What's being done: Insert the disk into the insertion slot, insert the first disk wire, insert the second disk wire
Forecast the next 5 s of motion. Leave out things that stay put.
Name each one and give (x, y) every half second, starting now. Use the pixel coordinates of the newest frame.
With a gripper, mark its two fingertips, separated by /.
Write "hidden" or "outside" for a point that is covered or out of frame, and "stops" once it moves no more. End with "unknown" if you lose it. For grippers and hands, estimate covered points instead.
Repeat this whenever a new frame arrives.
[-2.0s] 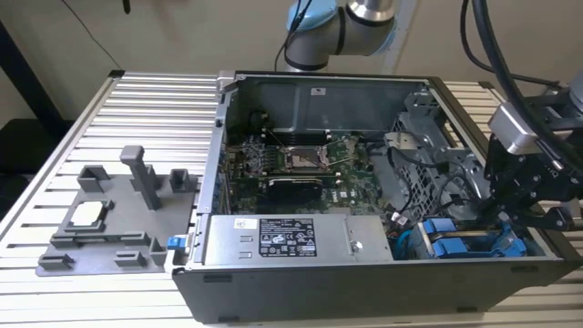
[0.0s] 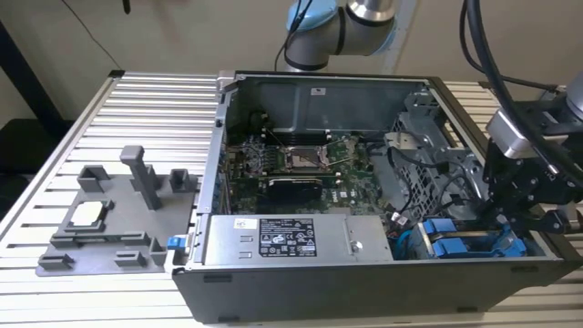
gripper: (481, 217)/(485, 223) (481, 217)/(484, 223) (480, 214)/(486, 225) (482, 212)/(488, 224) (484, 210)/(491, 221) (488, 206)/(495, 218) (492, 202)/(499, 213) (497, 197)/(505, 208) (503, 192)/(511, 203) (508, 187)/(517, 199) (511, 184)/(520, 196)

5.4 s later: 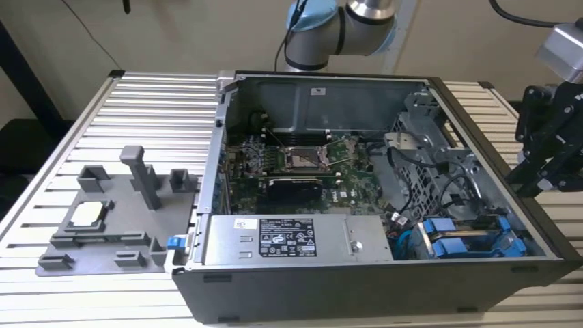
gripper: (511, 184)/(520, 196) (511, 183)/(520, 195) (508, 179)/(516, 191) (503, 172)/(511, 184) (497, 165)/(505, 175) (492, 158)/(500, 168) (489, 155)/(497, 165) (485, 155)/(493, 165) (480, 155)/(487, 165) (476, 155)/(483, 165) (470, 154)/(477, 164)

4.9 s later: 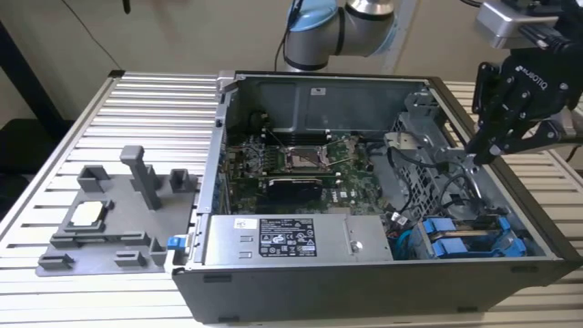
gripper: (471, 154)/(478, 164) (466, 154)/(472, 164) (459, 154)/(465, 164) (453, 155)/(459, 165) (449, 156)/(455, 165) (446, 158)/(453, 168) (442, 159)/(448, 168) (438, 160)/(444, 170) (433, 161)/(440, 170) stops

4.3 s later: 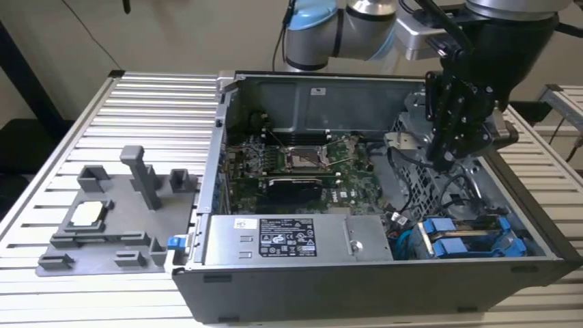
long black disk cable: (412, 163) (412, 163) (412, 162) (412, 162) (412, 161) (412, 161) (412, 161) (414, 162) (419, 165) (424, 168) (429, 171)
gripper: (433, 162)/(440, 172) (433, 164)/(439, 173) (432, 165)/(439, 175) (432, 168)/(439, 177) (434, 171)/(437, 175) (434, 171)/(437, 175) (434, 171)/(437, 175) (437, 174)/(440, 177) (444, 181)/(447, 185) (452, 190)/(455, 194) (461, 198)/(464, 202)

